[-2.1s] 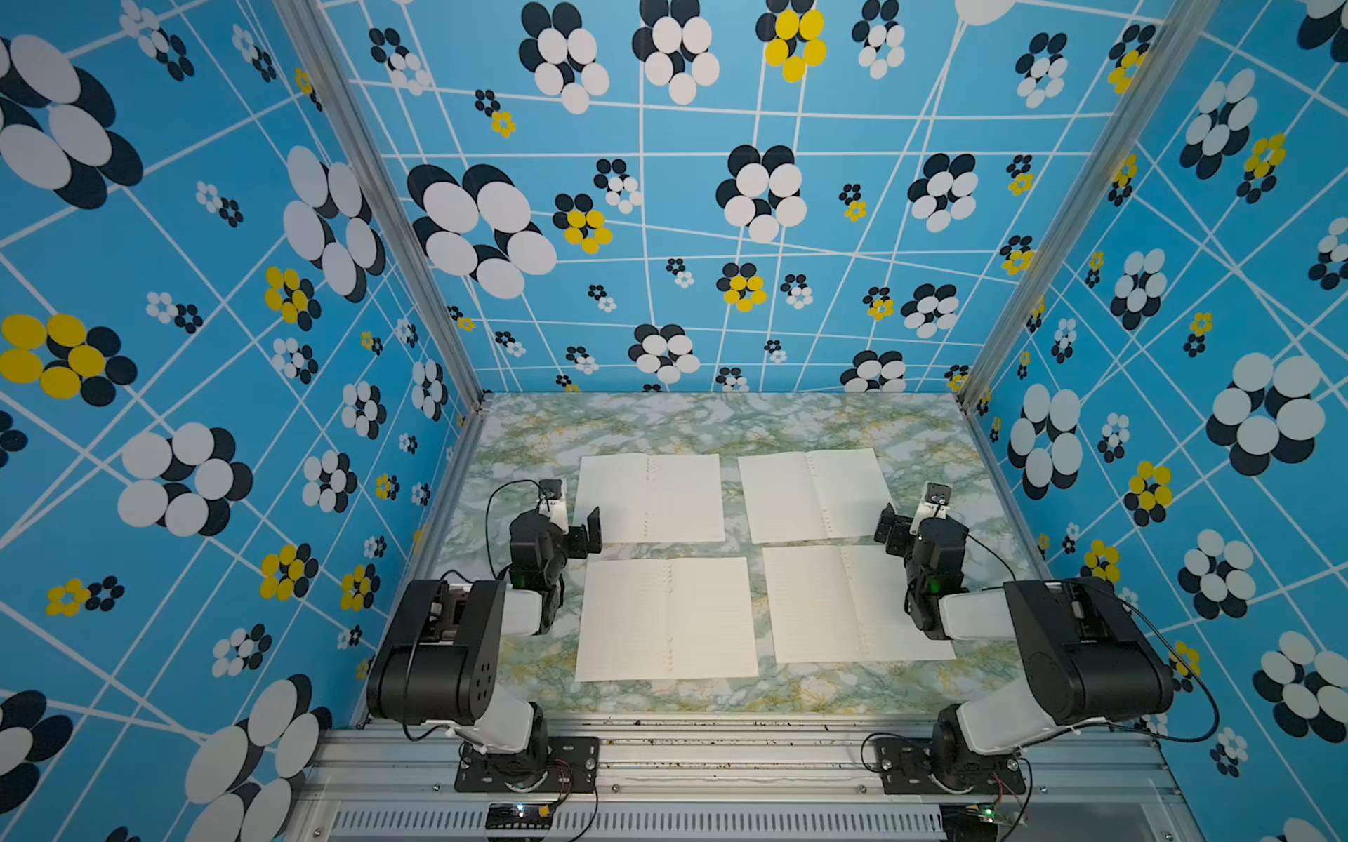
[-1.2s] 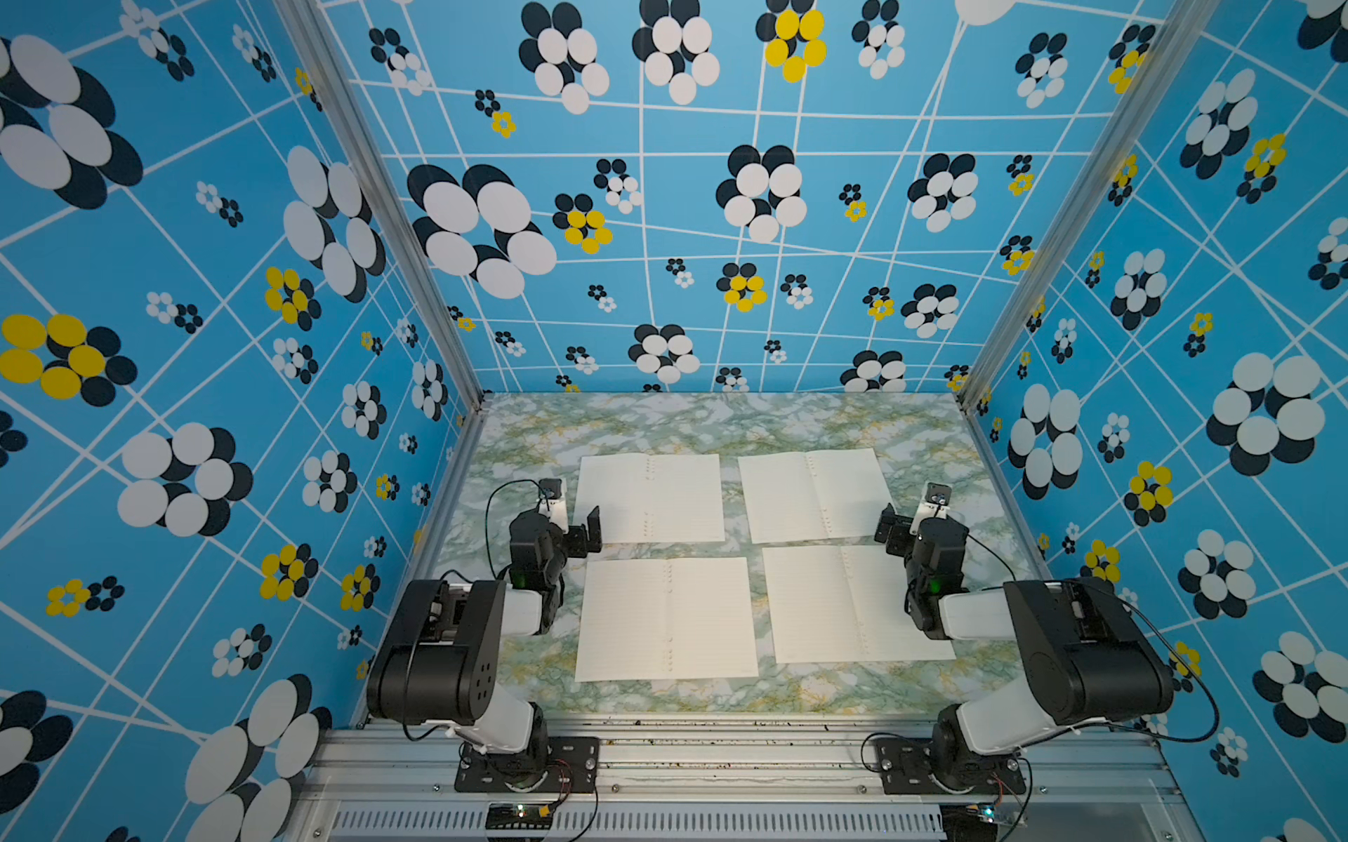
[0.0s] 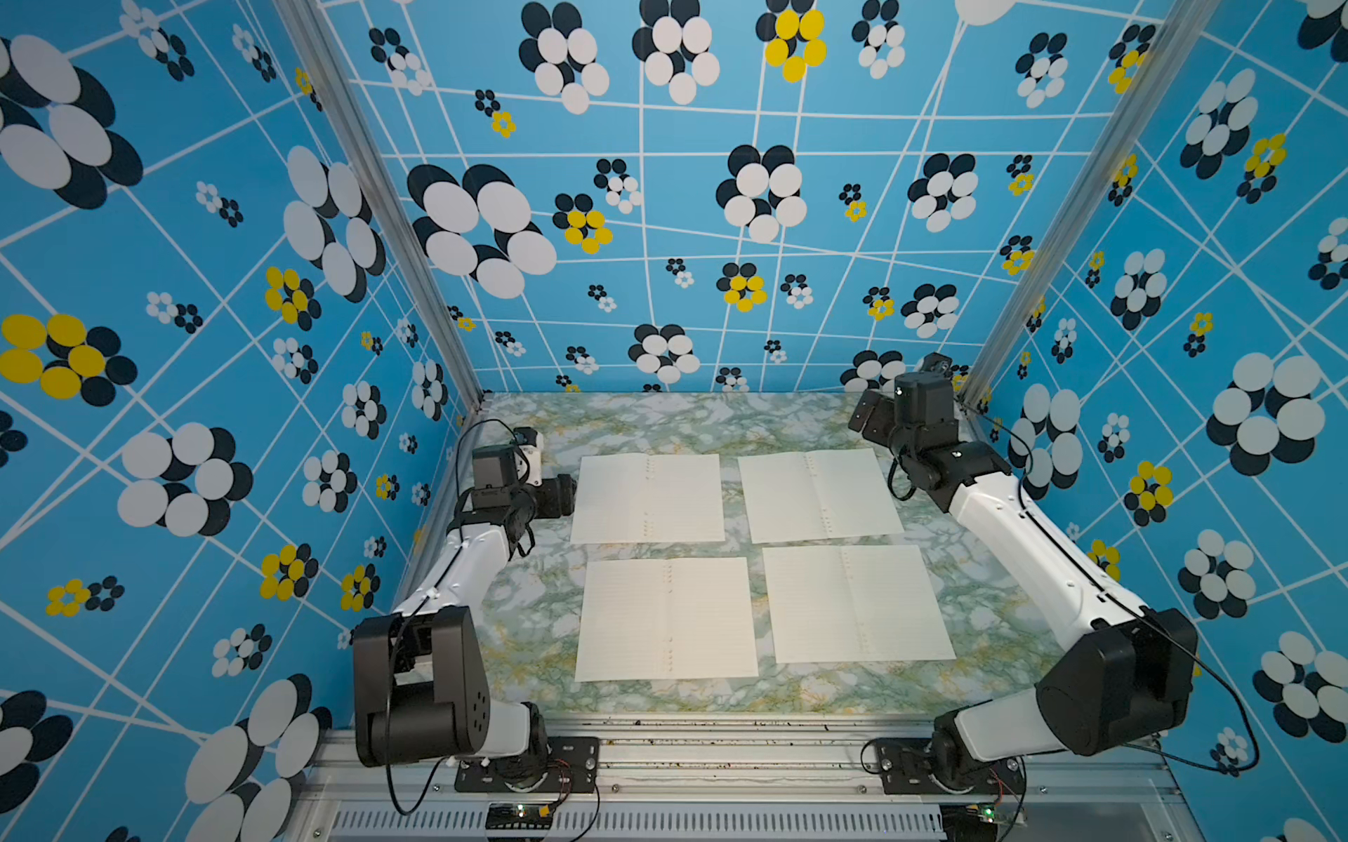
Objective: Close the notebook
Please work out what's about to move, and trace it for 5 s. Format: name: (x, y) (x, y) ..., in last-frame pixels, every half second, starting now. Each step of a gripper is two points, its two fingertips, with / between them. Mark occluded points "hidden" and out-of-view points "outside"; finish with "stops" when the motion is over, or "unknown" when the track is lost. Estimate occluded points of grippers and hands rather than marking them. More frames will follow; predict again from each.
robot's left gripper: (535, 486)/(574, 485) (559, 509)/(586, 501) (560, 530)/(584, 518) (556, 538)/(577, 526) (555, 535)/(576, 523) (565, 530)/(586, 519) (573, 528)/(592, 516) (586, 525)/(604, 511) (613, 507)/(631, 496) (642, 502)/(661, 497) (573, 484)/(592, 475)
robot's right gripper: (864, 402)/(917, 423) (742, 456)/(791, 462) (700, 479)/(743, 490) (689, 487)/(729, 501) (683, 480)/(722, 495) (683, 479)/(722, 495) (683, 476)/(721, 493) (682, 476)/(719, 493) (680, 476)/(716, 494) (692, 477)/(729, 495) (703, 473)/(739, 493)

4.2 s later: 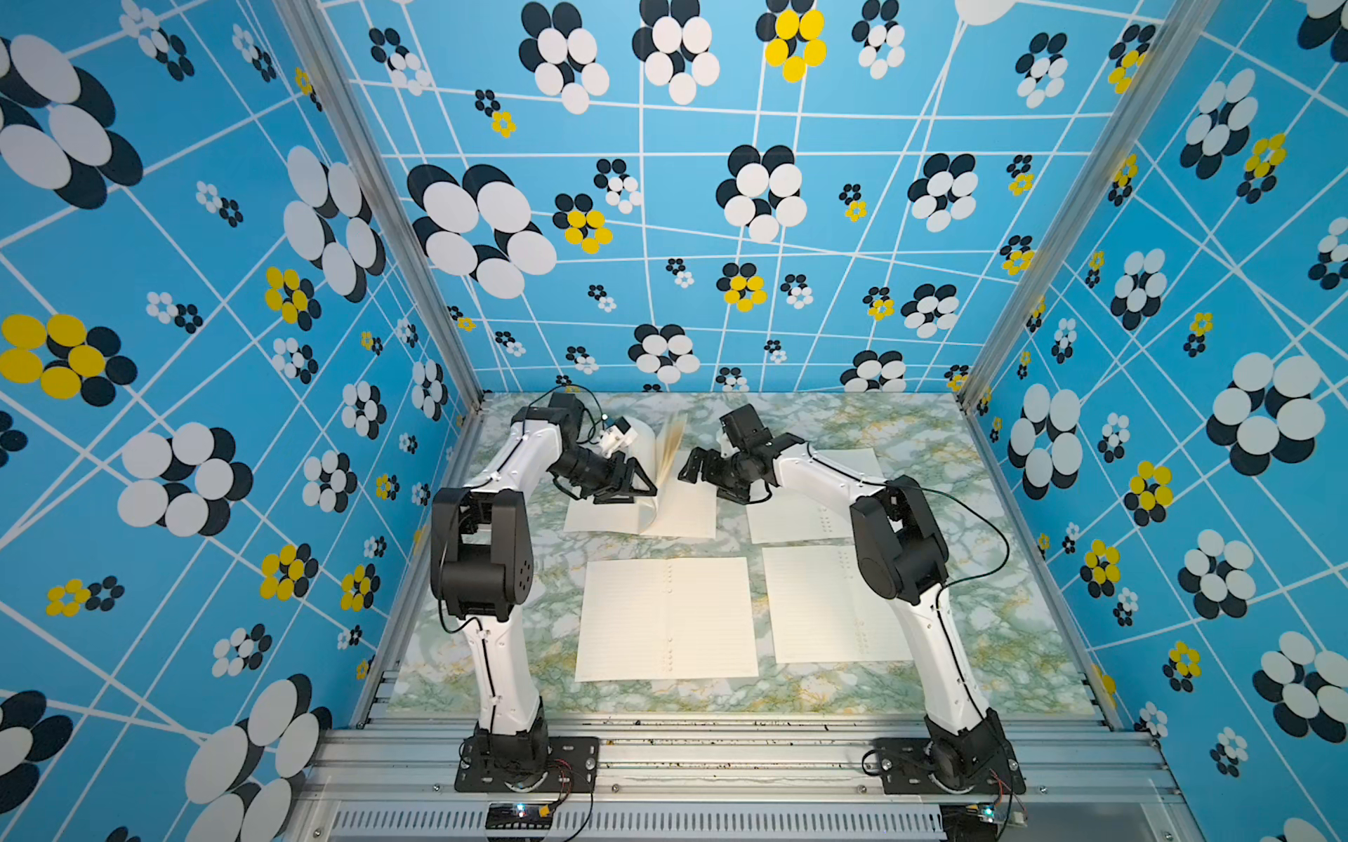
robot's left gripper: (636, 499)/(655, 493) (626, 494)/(644, 487) (545, 486)/(564, 475) (538, 512)/(555, 498) (552, 517)/(569, 504) (565, 501)/(582, 488) (576, 497)/(593, 484) (619, 477)/(636, 468) (653, 486)/(669, 478) (663, 517)/(682, 511) (661, 522)/(680, 516)
robot's right gripper: (680, 477)/(717, 494) (702, 474)/(738, 493) (709, 474)/(745, 495) (704, 460)/(737, 483) (688, 454)/(719, 477) (682, 451)/(713, 473) (681, 453)/(712, 474) (681, 454)/(711, 474) (699, 459)/(729, 482) (701, 458)/(730, 484) (698, 441)/(724, 469)

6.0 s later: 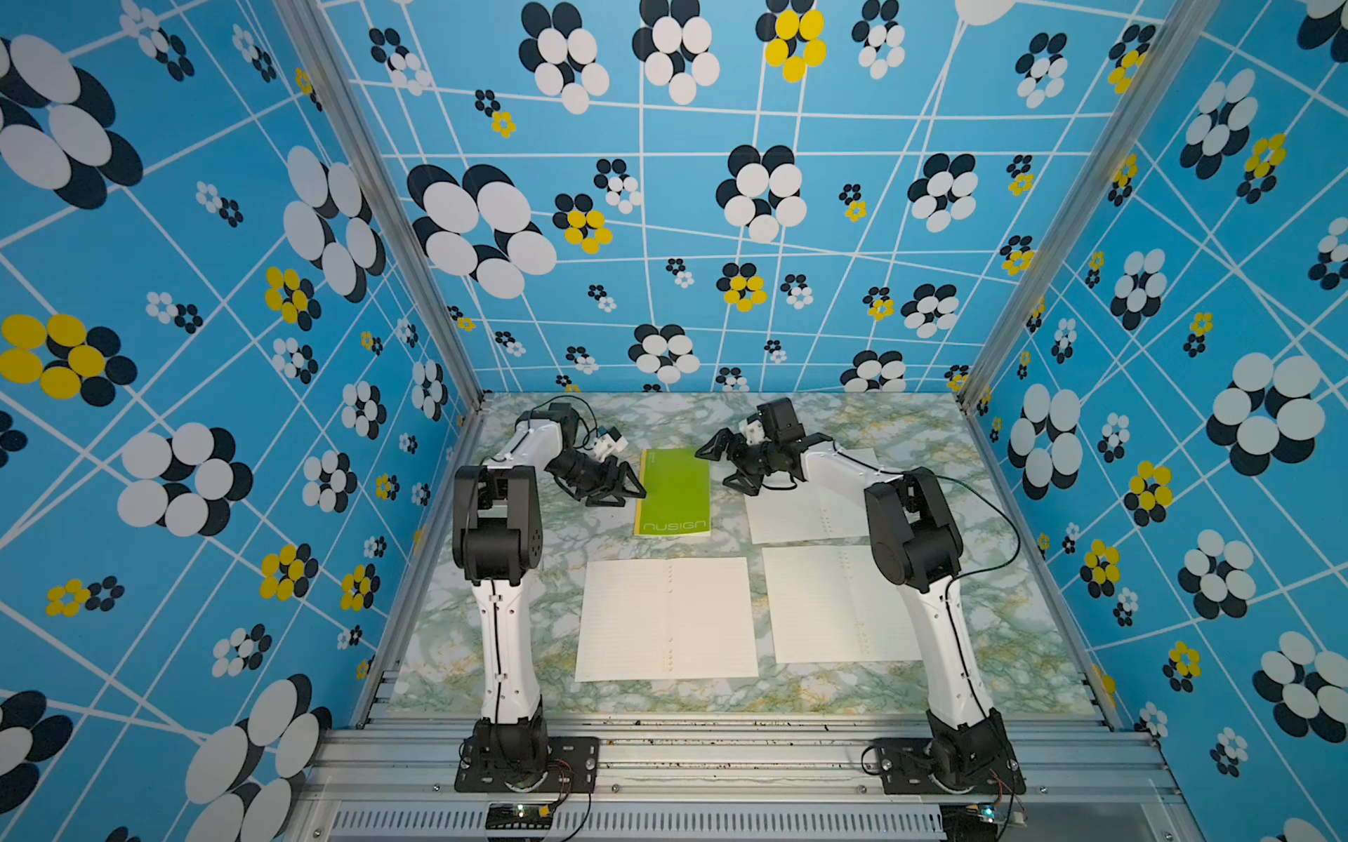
robot's left gripper: (625, 503)/(645, 495) (613, 504)/(633, 494) (603, 514)/(623, 503) (576, 519)/(596, 508) (618, 511)/(642, 504) (692, 497)/(721, 494) (703, 502)/(735, 493) (705, 503)/(739, 488) (712, 509)/(748, 494) (718, 509)/(755, 495) (723, 507)/(760, 494)
robot's right gripper: (697, 453)/(723, 480) (685, 453)/(711, 479) (684, 451)/(709, 477) (700, 475)/(729, 500) (737, 470)/(773, 491) (830, 477)/(867, 505) (876, 474)/(911, 507) (871, 471)/(906, 502) (867, 468)/(902, 498) (857, 474)/(891, 504) (854, 471)/(889, 501)

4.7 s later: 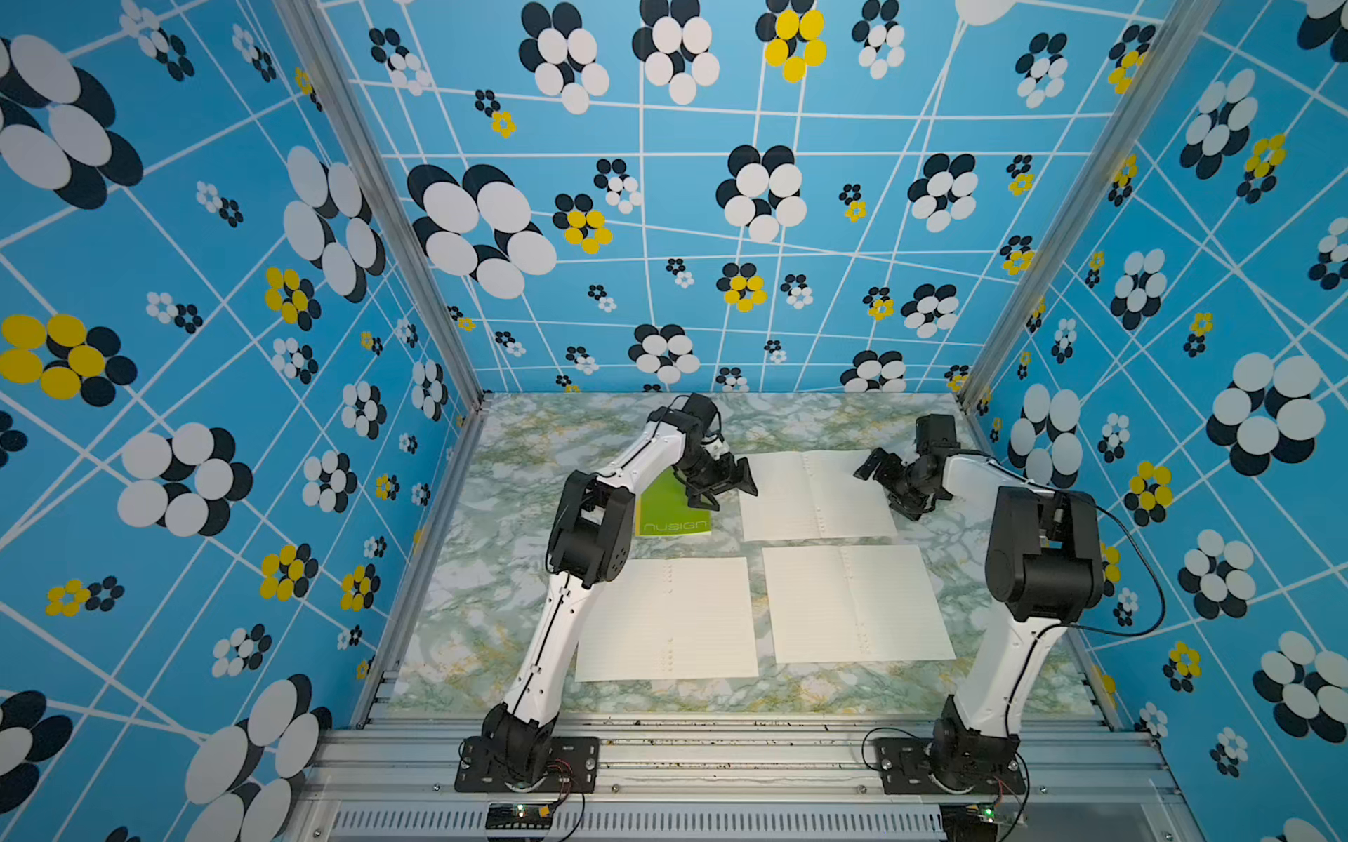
robot's left gripper: (720, 507)/(757, 493) (728, 509)/(765, 496) (736, 510)/(774, 497) (738, 510)/(777, 500) (760, 515)/(798, 508) (760, 506)/(798, 497) (764, 500)/(801, 490) (799, 490)/(835, 484) (816, 506)/(851, 505) (835, 524)/(870, 527) (838, 535)/(870, 539)
robot's right gripper: (856, 474)/(890, 504) (853, 468)/(887, 498) (848, 470)/(882, 498) (847, 470)/(882, 498) (840, 470)/(875, 498) (841, 473)/(877, 500) (842, 475)/(879, 502) (844, 475)/(880, 503) (877, 468)/(912, 502) stops

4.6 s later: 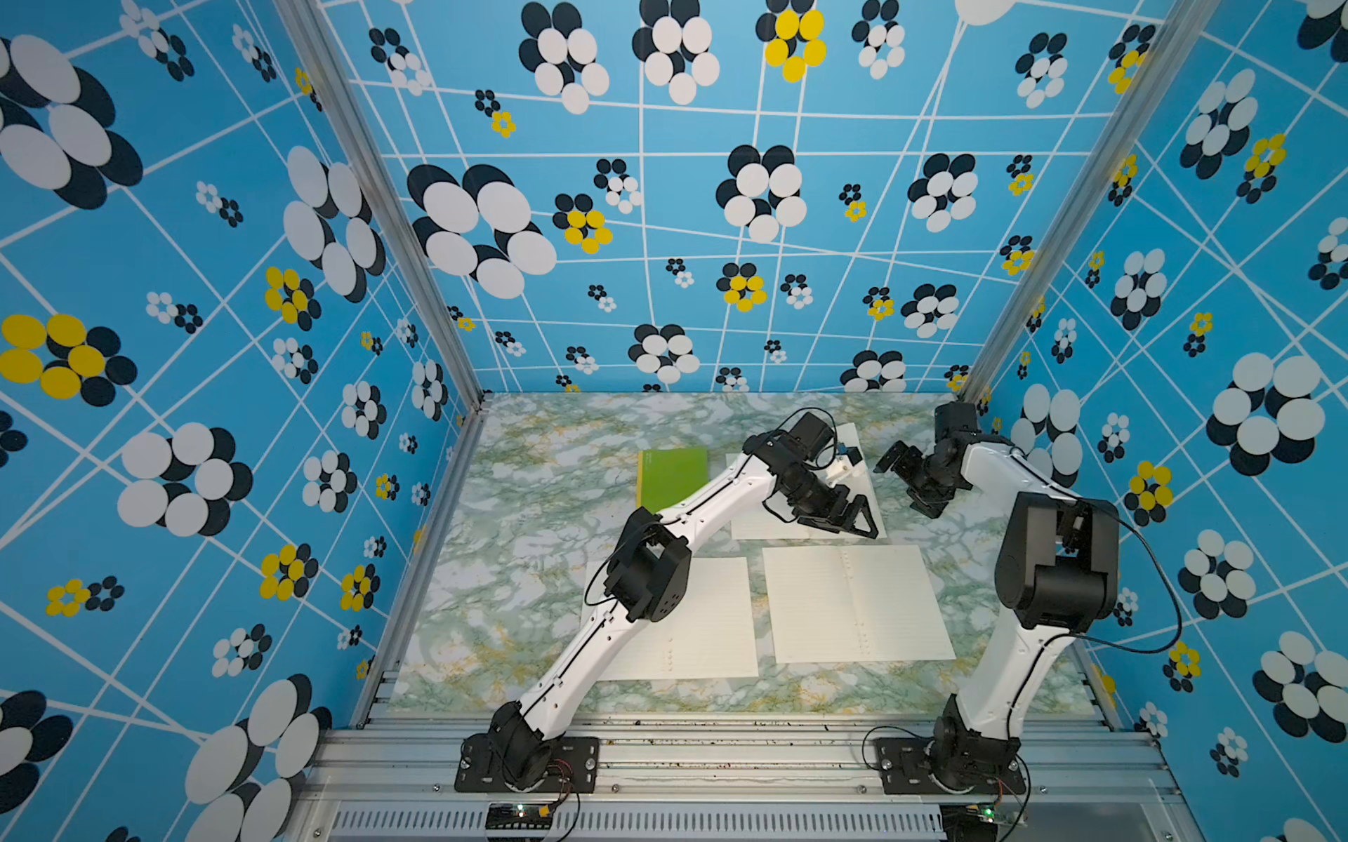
notebook with cream pages: (805, 495) (805, 495) (805, 495) (805, 495) (805, 495) (805, 495) (805, 495) (806, 493) (815, 495) (824, 494) (831, 487)
robot's left gripper: (841, 528)/(875, 533) (832, 531)/(864, 535) (740, 491)/(776, 489) (713, 498)/(753, 499) (715, 501)/(756, 500) (717, 501)/(759, 499) (729, 501)/(773, 499) (734, 502)/(778, 498) (758, 506)/(799, 502) (785, 496)/(826, 493) (807, 492)/(845, 489)
robot's right gripper: (877, 470)/(912, 504) (881, 464)/(914, 498) (867, 468)/(898, 502) (850, 456)/(882, 487) (847, 456)/(879, 487) (845, 458)/(877, 488) (839, 459)/(873, 487) (839, 459)/(872, 487) (838, 459)/(872, 487) (838, 459)/(872, 487) (867, 471)/(900, 503)

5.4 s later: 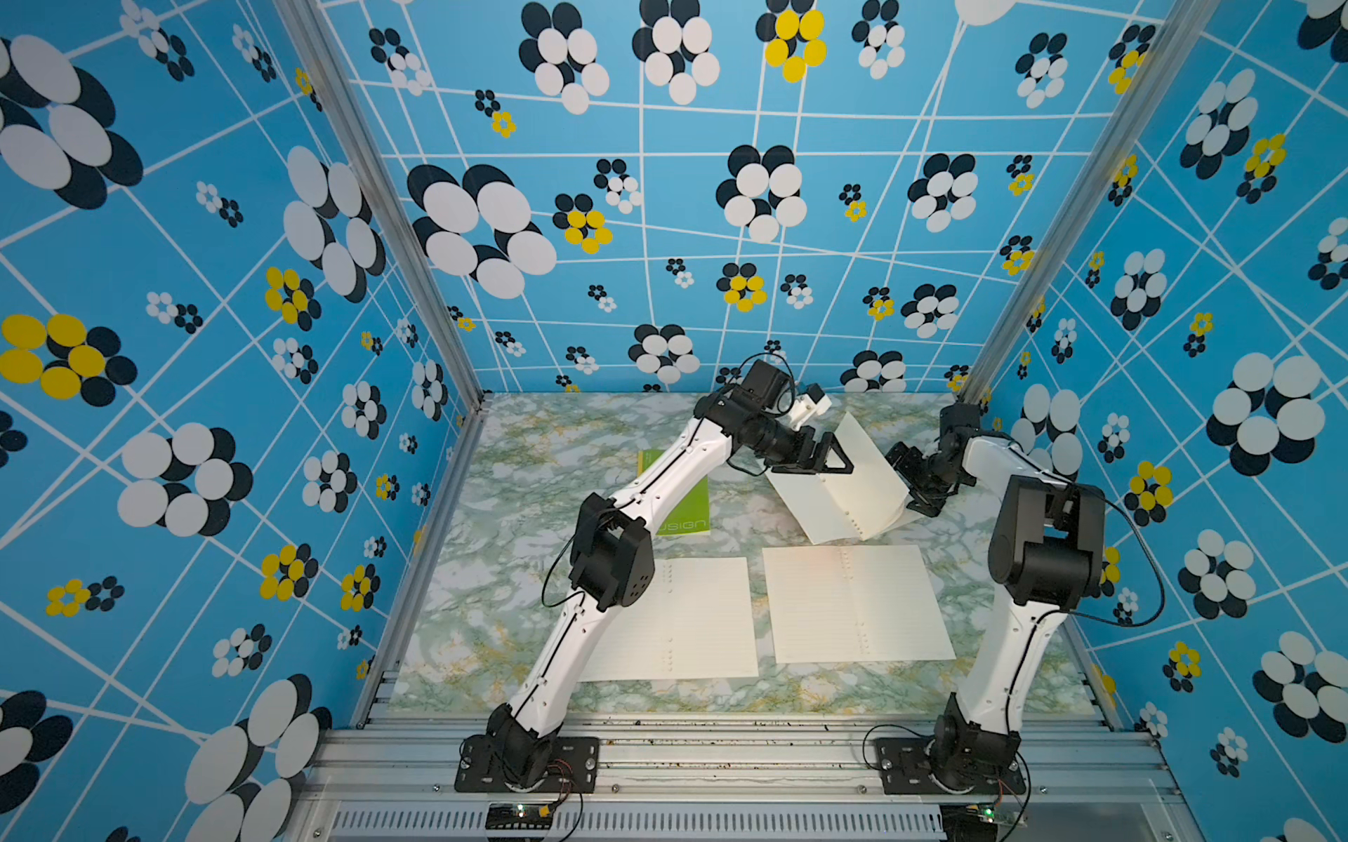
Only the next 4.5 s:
notebook with cream pages: (836, 482) (819, 488) (836, 490) (826, 490) (817, 489) (809, 490) stops
robot's left gripper: (818, 469)/(852, 468) (797, 476)/(830, 472) (734, 495)/(768, 488) (744, 510)/(780, 506) (732, 507)/(770, 500) (720, 501)/(760, 493) (724, 505)/(765, 498) (729, 508)/(771, 499) stops
robot's right gripper: (875, 471)/(907, 504) (862, 475)/(896, 506) (893, 453)/(928, 486) (887, 462)/(922, 494) (864, 478)/(899, 508) (860, 482)/(896, 513) (882, 475)/(915, 510) (860, 475)/(893, 507) (847, 474)/(881, 505) (838, 474)/(873, 503)

